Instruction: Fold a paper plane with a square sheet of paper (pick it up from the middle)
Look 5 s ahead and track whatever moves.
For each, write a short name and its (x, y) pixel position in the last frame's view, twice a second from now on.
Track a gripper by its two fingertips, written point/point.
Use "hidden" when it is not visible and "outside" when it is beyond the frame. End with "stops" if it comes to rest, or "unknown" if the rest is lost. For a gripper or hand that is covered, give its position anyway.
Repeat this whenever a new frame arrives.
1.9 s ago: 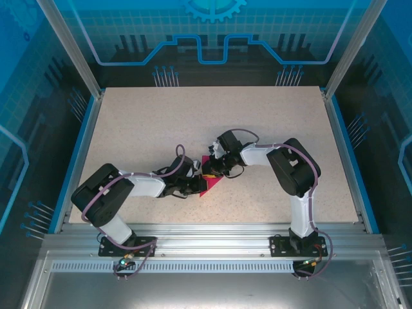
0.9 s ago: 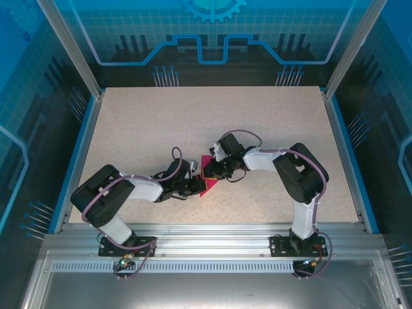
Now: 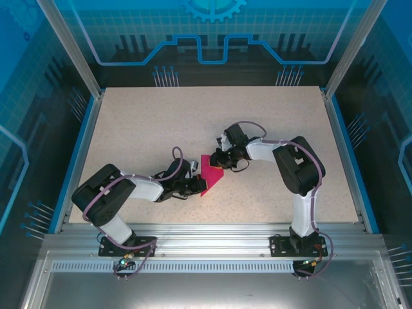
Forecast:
robot's left gripper: (206, 188)/(206, 188) (205, 188)/(206, 188) (205, 189)/(205, 189) (206, 188)/(206, 188) (206, 188)/(206, 188) (205, 188)/(206, 188) (206, 188)/(206, 188) (202, 192)/(203, 191) (197, 198)/(198, 198) (185, 197)/(189, 196) (202, 179)/(203, 179)
robot's right gripper: (211, 165)/(213, 166) (212, 159)/(215, 160) (216, 152)/(218, 153) (217, 145)/(221, 146) (211, 163)/(214, 164) (216, 155)/(219, 156) (214, 151)/(217, 152) (205, 170)/(208, 171) (205, 170)/(208, 171) (204, 170)/(208, 171) (214, 165)/(220, 166)

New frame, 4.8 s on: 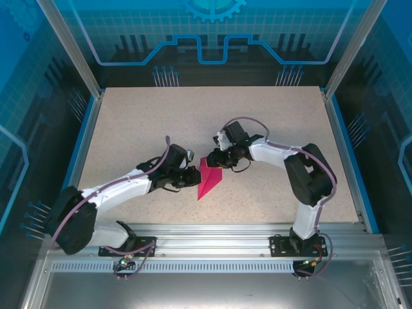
robot's right gripper: (207, 166)/(212, 166) (220, 173)/(227, 175) (219, 174)/(226, 176) (218, 175)/(225, 177) (216, 177)/(224, 179) (215, 176)/(222, 178) (212, 173)/(218, 176) (210, 172)/(216, 174) (209, 173)/(215, 176) (206, 174)/(211, 176) (206, 173)/(211, 175)

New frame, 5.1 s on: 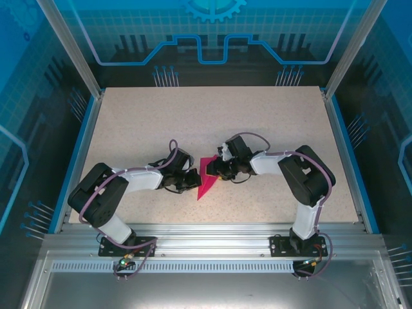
pink folded paper: (209, 174) (209, 174) (209, 174) (212, 169) (232, 165) (245, 166) (234, 172) (224, 179) (218, 182) stops
robot's left gripper: (199, 184)/(200, 184) (199, 184)/(200, 184) (199, 184)/(200, 184) (199, 181)/(201, 181) (184, 172)/(187, 170) (169, 173)/(174, 171) (162, 175)/(168, 172) (161, 178)/(168, 174) (162, 180)/(171, 175) (164, 171)/(181, 162) (167, 159)/(185, 148)
robot's right gripper: (206, 173)/(211, 176) (208, 175)/(212, 177) (207, 173)/(210, 174) (209, 171)/(209, 171) (234, 154)/(235, 154) (242, 161)/(243, 160) (232, 172)/(234, 170) (214, 185)/(221, 180) (205, 180)/(219, 174) (218, 180)/(233, 177) (217, 181)/(231, 178)

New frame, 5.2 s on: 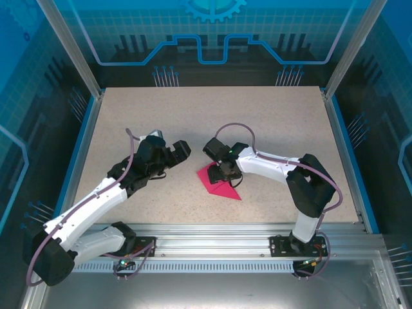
robot's left gripper: (167, 158)/(186, 148) (166, 154)/(184, 145) (162, 168)/(180, 160) (166, 180)/(182, 172) (175, 184)/(192, 176) (179, 186)/(195, 179) (183, 188)/(200, 182) (190, 187)/(207, 182) stops
robot's right gripper: (215, 178)/(229, 175) (216, 180)/(231, 176) (220, 186)/(235, 181) (217, 186)/(227, 183) (214, 179)/(226, 178) (221, 180)/(233, 180) (223, 191)/(235, 191) (221, 194)/(232, 196) (222, 192)/(235, 193) stops

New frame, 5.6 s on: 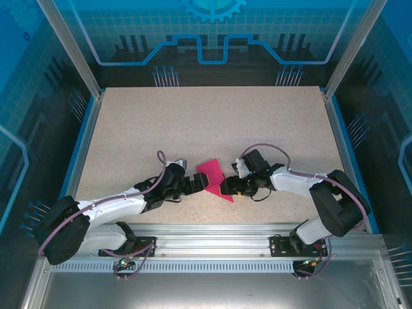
robot's left gripper: (188, 186)/(206, 180) (186, 187)/(204, 181) (185, 187)/(203, 181) (185, 188)/(204, 182) (189, 186)/(207, 180) (187, 186)/(205, 181) (183, 184)/(202, 178) (184, 185)/(203, 179) (194, 184)/(212, 177) (208, 179)/(216, 176) (213, 176)/(213, 176)
robot's right gripper: (221, 192)/(234, 193) (223, 190)/(236, 189) (222, 186)/(229, 186) (226, 185)/(227, 185) (224, 183)/(227, 185) (227, 174)/(233, 175) (217, 181)/(220, 181) (223, 180)/(226, 180) (226, 184)/(228, 184) (226, 183)/(229, 184) (229, 179)/(234, 179)

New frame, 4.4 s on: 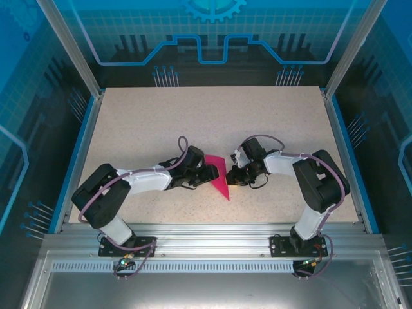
robot's left gripper: (207, 179)/(216, 175) (213, 176)/(214, 176) stops
robot's right gripper: (226, 183)/(229, 184) (227, 181)/(232, 181) (228, 188)/(236, 185) (234, 180)/(251, 172) (230, 187)/(248, 177) (228, 192)/(243, 179) (231, 188)/(243, 179) (226, 198)/(233, 188) (224, 194)/(231, 183) (224, 193)/(232, 183) (220, 193)/(228, 184)

